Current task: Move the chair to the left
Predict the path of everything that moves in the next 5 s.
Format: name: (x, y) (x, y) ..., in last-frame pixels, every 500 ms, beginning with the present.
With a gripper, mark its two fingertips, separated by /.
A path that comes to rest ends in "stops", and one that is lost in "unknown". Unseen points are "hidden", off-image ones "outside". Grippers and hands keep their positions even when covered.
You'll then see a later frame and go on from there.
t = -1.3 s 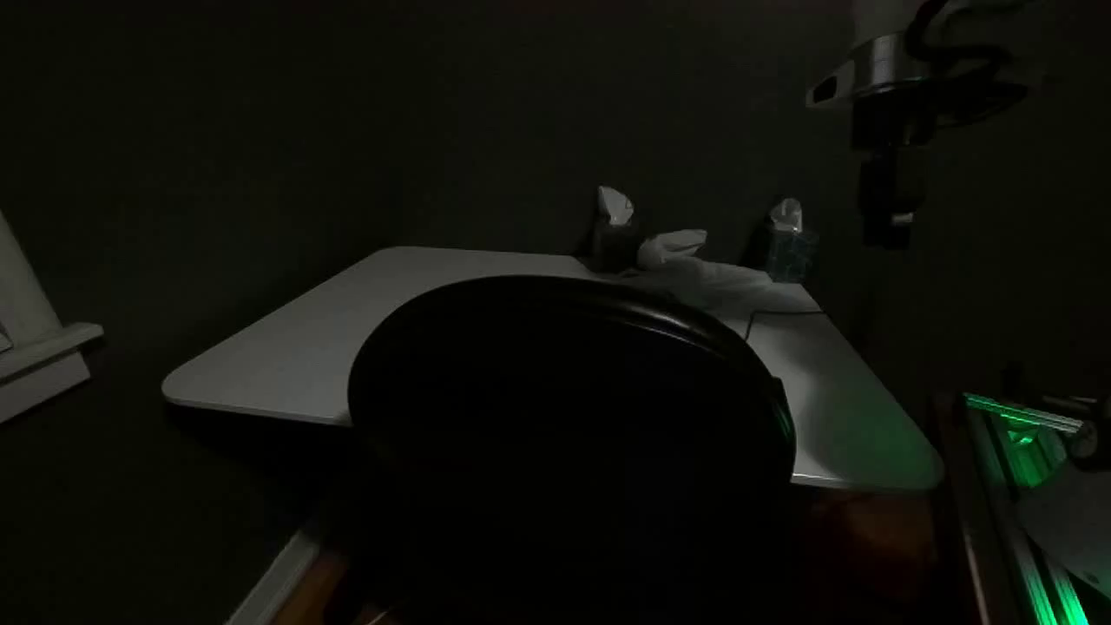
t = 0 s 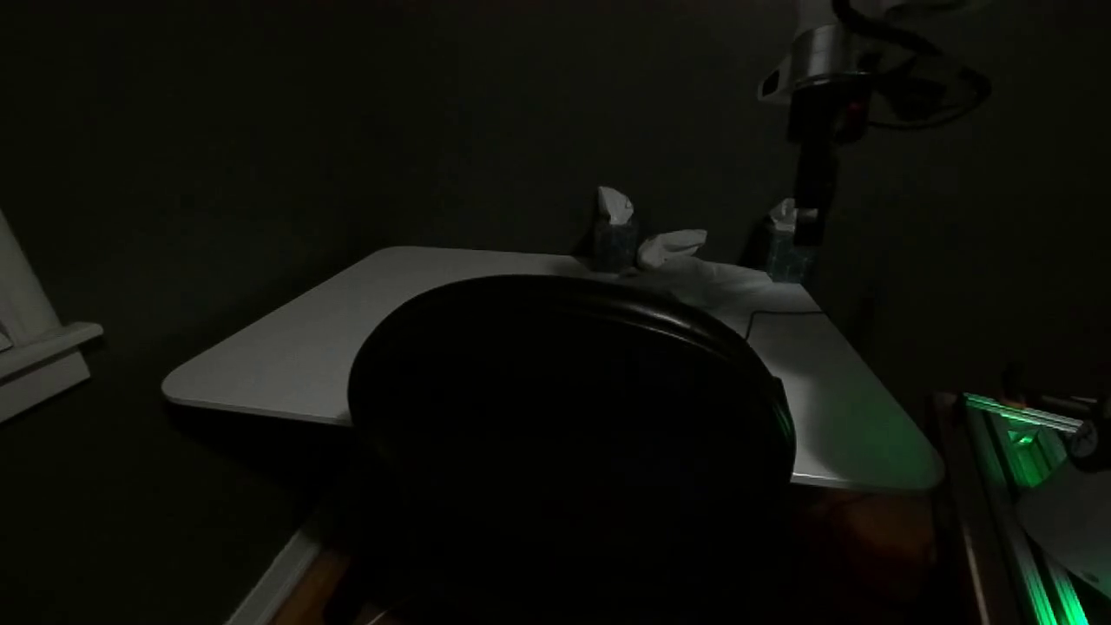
black office chair: (569, 472) (569, 472) (569, 473) (567, 474) (564, 479) (552, 498) (515, 543) (493, 588) (495, 605) stops
gripper: (810, 246)/(804, 248) (713, 271)/(668, 260) (610, 310)/(542, 288) (573, 355)/(495, 329) (573, 356)/(494, 331) (556, 385)/(471, 354) (515, 467)/(406, 429) (468, 554)/(320, 514) (539, 407)/(447, 397) (597, 293)/(530, 308) (611, 221)/(562, 247)

